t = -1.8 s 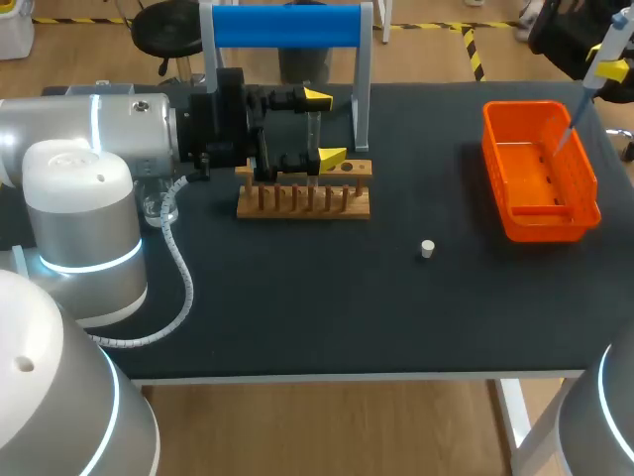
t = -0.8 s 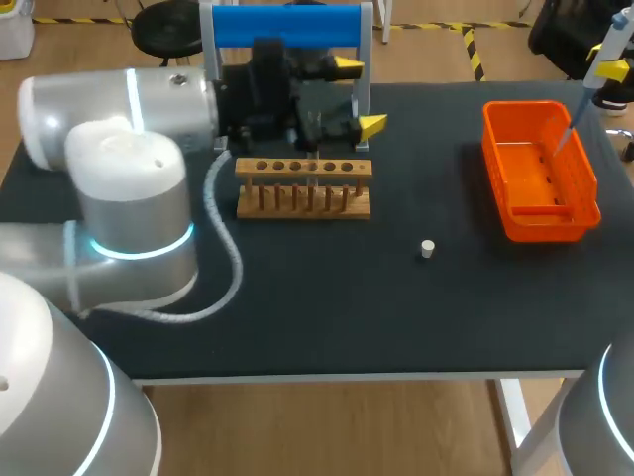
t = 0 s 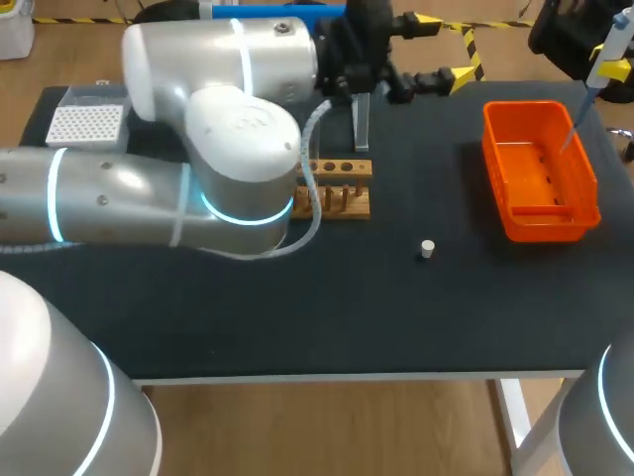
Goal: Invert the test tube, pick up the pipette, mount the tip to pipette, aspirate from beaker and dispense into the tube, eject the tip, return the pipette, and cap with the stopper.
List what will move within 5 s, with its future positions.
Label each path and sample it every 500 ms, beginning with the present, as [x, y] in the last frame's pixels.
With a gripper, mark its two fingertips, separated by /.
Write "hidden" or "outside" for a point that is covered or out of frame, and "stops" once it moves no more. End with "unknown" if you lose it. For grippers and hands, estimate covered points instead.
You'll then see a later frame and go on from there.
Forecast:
robot's left gripper: [445, 27]/[473, 68] [477, 9]/[509, 48] outside/[545, 29] [533, 10]/[536, 14] [554, 6]/[554, 6] [592, 3]/[592, 3] [618, 4]/[618, 4] [621, 4]/[621, 4] [626, 3]/[626, 3] [630, 5]/[630, 5] [630, 7]/[630, 7]

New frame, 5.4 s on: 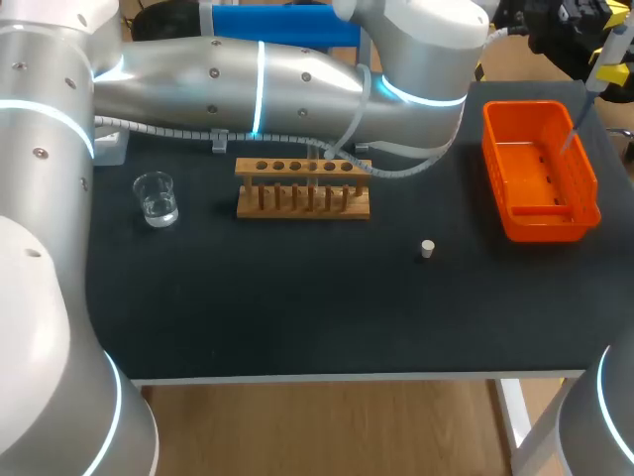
clear pipette tip: [568, 143] hidden hidden [512, 168] stops
robot's left gripper: [630, 11]/[630, 11] [630, 17]/[630, 17] [627, 23]/[627, 23] outside outside/[624, 2] [547, 4]/[566, 40] [473, 55]/[493, 94] [416, 95]/[436, 133] [379, 95]/[398, 136] [373, 95]/[390, 135] [373, 96]/[390, 134]

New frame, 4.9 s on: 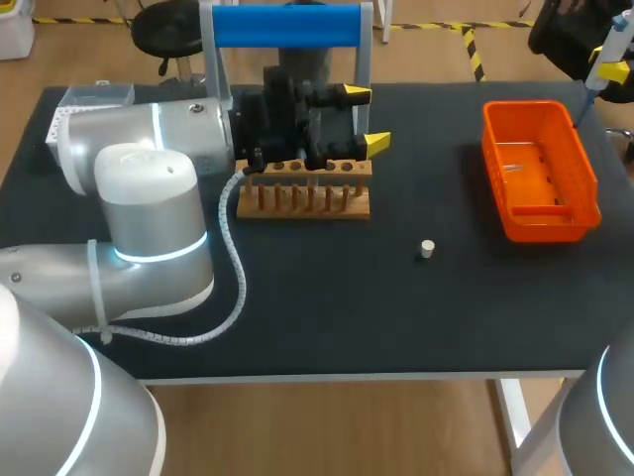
white and blue pipette: [605, 66] [584, 77] [562, 88] [533, 101] [473, 119] [412, 137] [391, 138] [380, 135] [374, 134] stops
robot's left gripper: [373, 96]/[390, 133] [372, 97]/[389, 134] [372, 97]/[388, 134] [372, 97]/[388, 134] [371, 96]/[388, 134] [371, 96]/[388, 134] [371, 97]/[388, 134] [371, 96]/[387, 134] [373, 101]/[385, 129] [376, 109]/[381, 119] [377, 109]/[381, 120]
robot's right gripper: [595, 68]/[590, 57] [595, 68]/[590, 57] [588, 84]/[581, 73] [512, 119]/[505, 107] [434, 149]/[429, 137] [388, 152]/[386, 140] [368, 151]/[367, 140] [358, 146]/[357, 135] [353, 145]/[352, 134] [351, 145]/[350, 134] [358, 150]/[355, 124]

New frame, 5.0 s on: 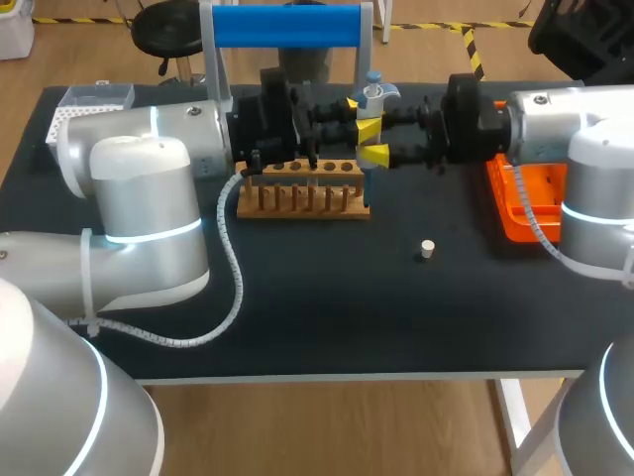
robot's right gripper: [358, 150]/[355, 124] [412, 133]/[413, 94] [398, 85]/[405, 49] [369, 61]/[379, 27] [355, 49]/[365, 16] [344, 53]/[354, 20] [340, 59]/[350, 25] [338, 61]/[349, 27] stops

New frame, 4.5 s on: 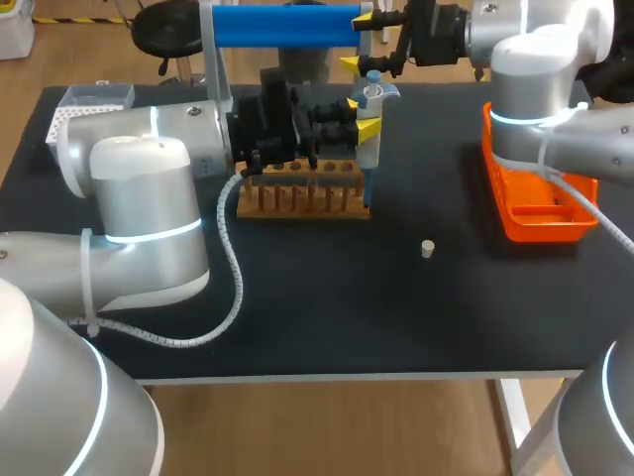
white and blue pipette: [369, 134] [369, 134] [369, 134] [349, 126] [282, 106] [246, 89] [237, 73] [236, 63] [232, 60] [227, 53] [232, 48]
robot's left gripper: [377, 109]/[381, 120] [377, 109]/[381, 120] [377, 109]/[381, 120] [363, 106]/[368, 116] [284, 79]/[293, 87] [243, 63]/[253, 70] [235, 48]/[246, 54] [231, 40]/[244, 45] [225, 38]/[238, 40] [218, 27]/[231, 29] [226, 23]/[238, 24]

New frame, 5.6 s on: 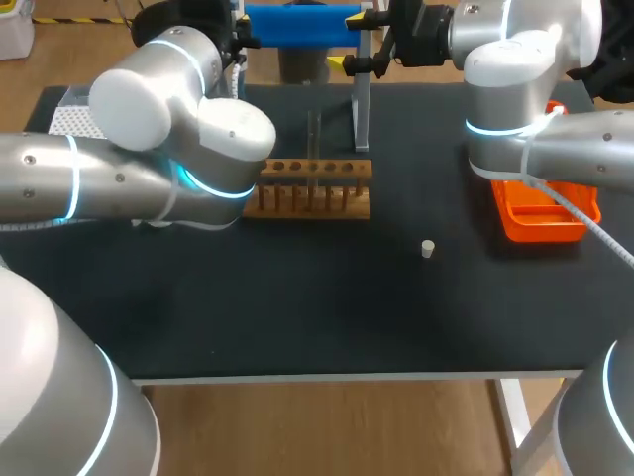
robot's left gripper: [231, 17]/[244, 18] [233, 16]/[245, 17] [234, 16]/[246, 16] [232, 16]/[244, 16] [236, 17]/[249, 18] [237, 26]/[249, 26] [230, 25]/[256, 25] [226, 11]/[273, 11] [238, 13]/[283, 20] [242, 28]/[278, 47] [261, 63]/[279, 90]

